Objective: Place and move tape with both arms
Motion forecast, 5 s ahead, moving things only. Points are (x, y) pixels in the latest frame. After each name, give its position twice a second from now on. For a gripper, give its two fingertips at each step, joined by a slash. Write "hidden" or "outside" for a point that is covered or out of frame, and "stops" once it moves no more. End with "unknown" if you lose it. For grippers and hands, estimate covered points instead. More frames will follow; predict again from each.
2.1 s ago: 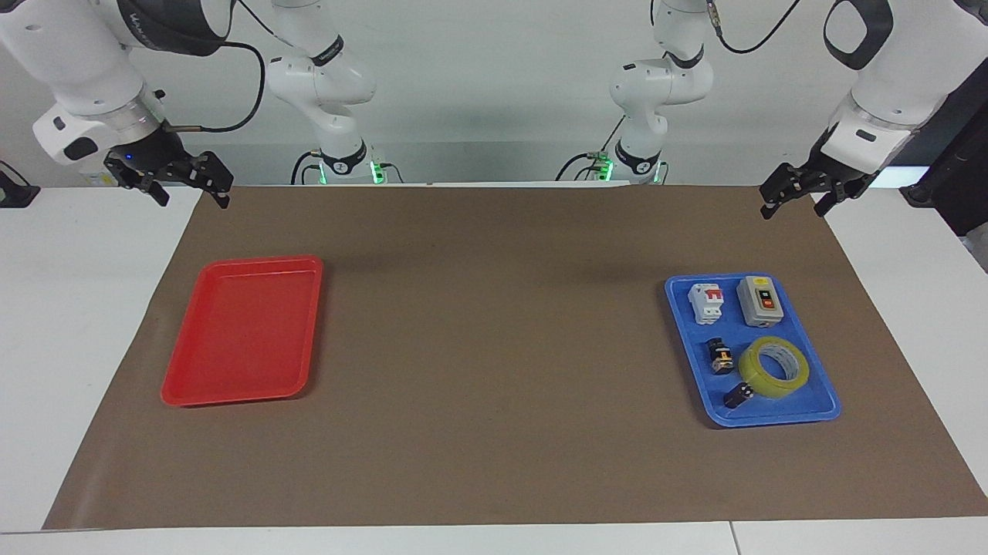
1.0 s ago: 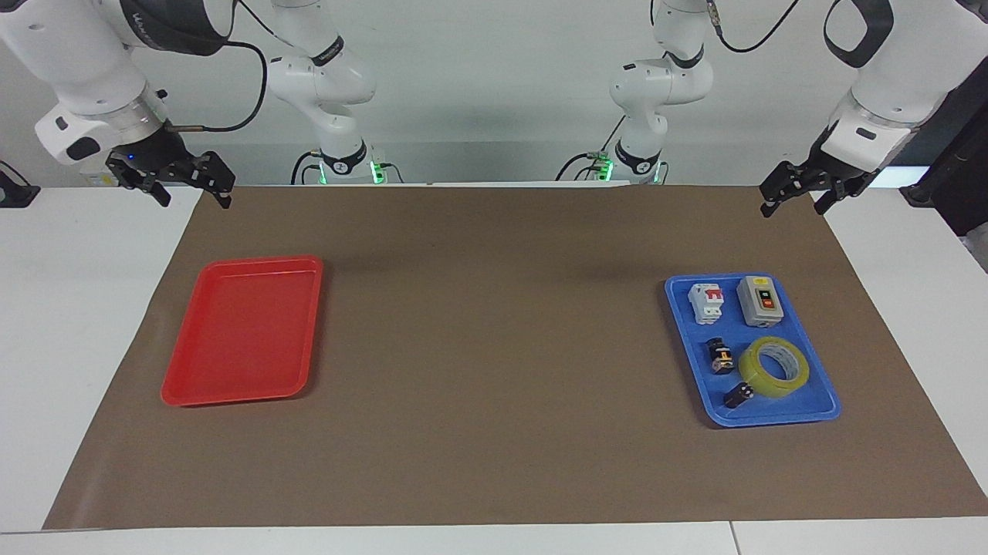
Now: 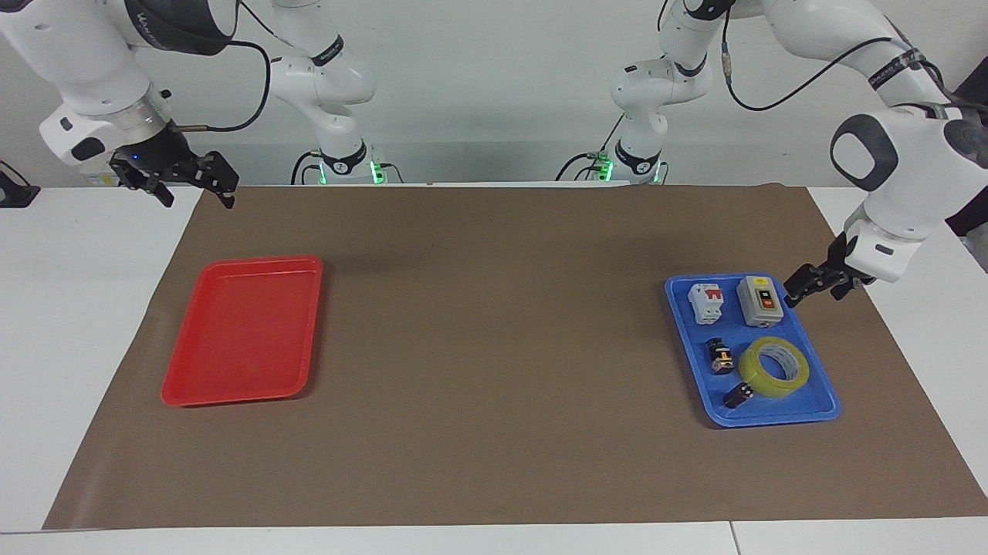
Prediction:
yellow tape roll: (773, 367) (773, 367) (773, 367) (769, 360) (775, 340) (704, 318) (596, 322) (515, 321) (488, 322) stops
robot's left gripper: (795, 302)/(838, 294) (778, 346)/(816, 336) (771, 356)/(804, 345) (777, 356)/(788, 352) (792, 338)/(800, 336) (722, 320)/(732, 318) (598, 316)/(607, 314) (531, 320)/(540, 317) (503, 325)/(513, 322) (529, 313)/(570, 301) (650, 282)/(695, 270)
robot's right gripper: (171, 202)/(227, 203) (174, 202)/(231, 203) (176, 202)/(233, 203) (176, 202)/(233, 203) (176, 202)/(233, 203) (176, 202)/(233, 202) (176, 201)/(233, 202) (176, 201)/(233, 202) (176, 202)/(233, 202) (182, 207)/(239, 207) (284, 236)/(341, 235)

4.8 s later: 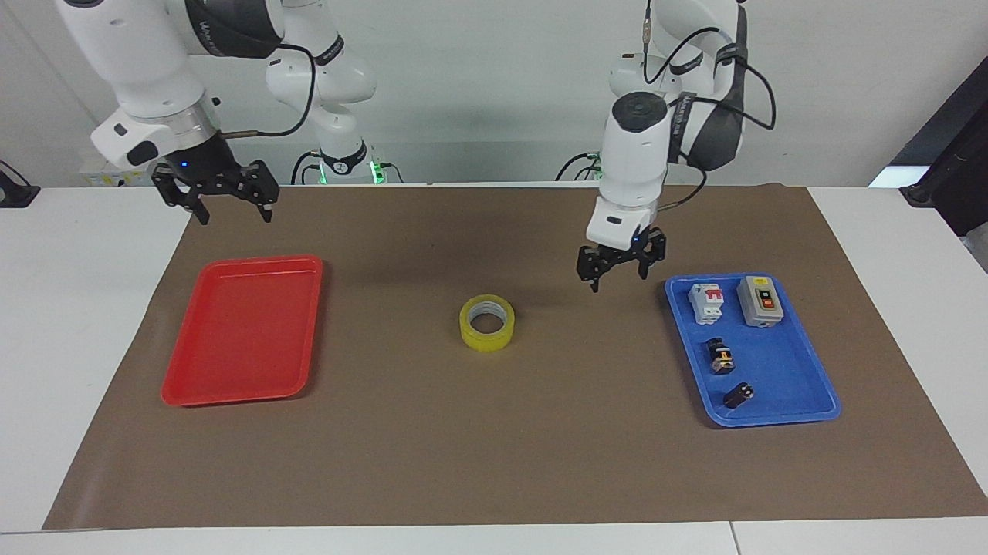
yellow tape roll: (486, 322) (486, 322) (486, 322) (486, 322) (462, 326) (357, 322) (257, 316) stops
robot's left gripper: (598, 289)/(642, 277) (697, 272)/(742, 264) (757, 237)/(804, 232) (759, 222)/(806, 218) stops
robot's right gripper: (209, 220)/(267, 218) (367, 273)/(420, 273) (436, 314)/(480, 312) (447, 330)/(484, 327) (453, 329)/(463, 329) (314, 330)/(325, 328) (210, 327)/(222, 326) (226, 329)/(236, 327) (214, 326)/(243, 321) (174, 282)/(231, 273) (154, 202)/(213, 196)

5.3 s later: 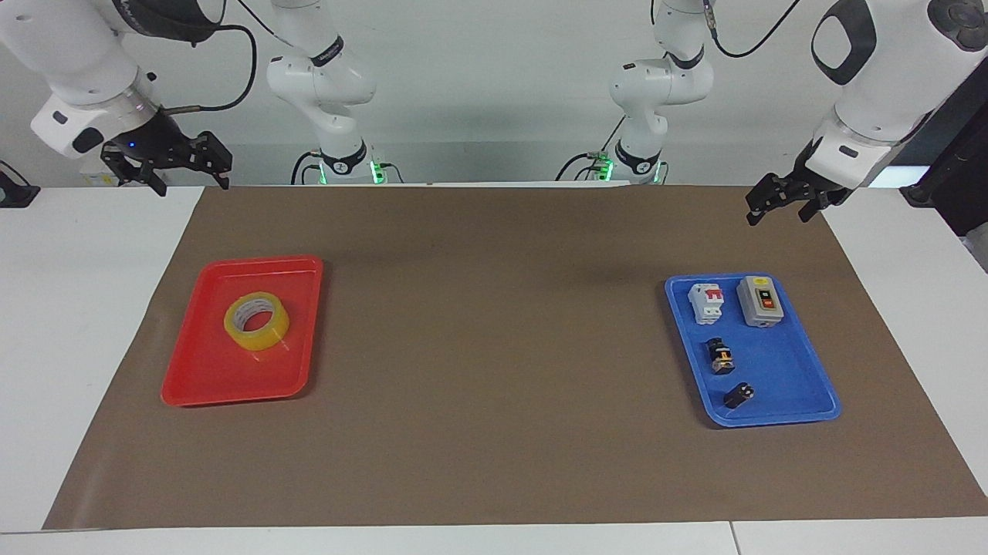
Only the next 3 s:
robot's right gripper: (165, 190)/(223, 184) (181, 194)/(239, 188) (187, 195)/(245, 189) (185, 198)/(244, 192) stops

